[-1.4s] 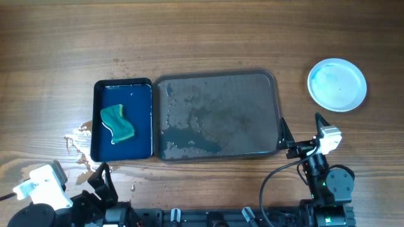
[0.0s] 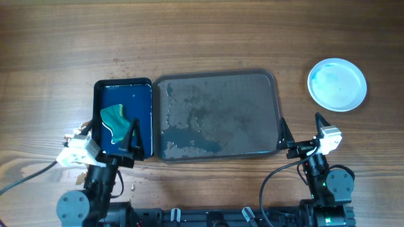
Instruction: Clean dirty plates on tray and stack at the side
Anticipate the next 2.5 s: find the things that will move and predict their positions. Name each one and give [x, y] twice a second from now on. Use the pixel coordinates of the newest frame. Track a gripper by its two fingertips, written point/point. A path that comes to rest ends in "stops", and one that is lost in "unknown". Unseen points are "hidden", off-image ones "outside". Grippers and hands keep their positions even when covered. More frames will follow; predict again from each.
robot's left gripper: [99, 115]/[133, 118] [123, 120]/[151, 124] [128, 119]/[158, 129] stops

